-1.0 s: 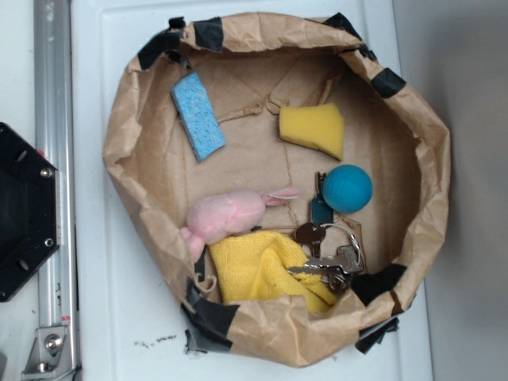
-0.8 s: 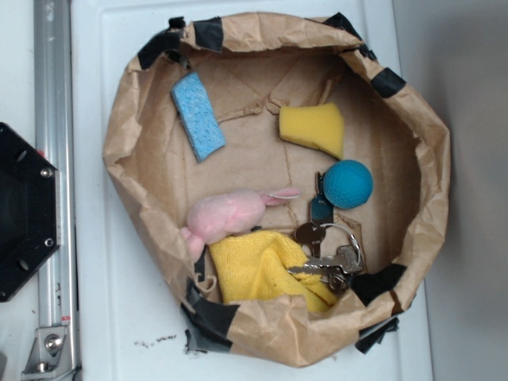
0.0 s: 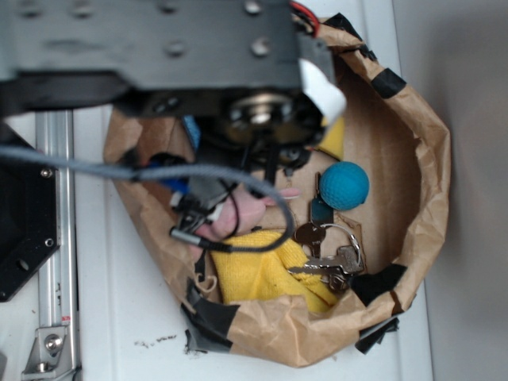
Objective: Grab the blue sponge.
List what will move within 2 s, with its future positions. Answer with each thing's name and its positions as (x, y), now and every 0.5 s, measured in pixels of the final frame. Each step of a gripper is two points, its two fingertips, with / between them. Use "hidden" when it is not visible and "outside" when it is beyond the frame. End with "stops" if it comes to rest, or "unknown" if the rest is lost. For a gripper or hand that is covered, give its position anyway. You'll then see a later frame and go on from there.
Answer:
black robot gripper: (190, 165)/(268, 156) (163, 165)/(229, 158) (165, 148)/(226, 141) (176, 131)/(237, 124) (181, 124)/(241, 116)

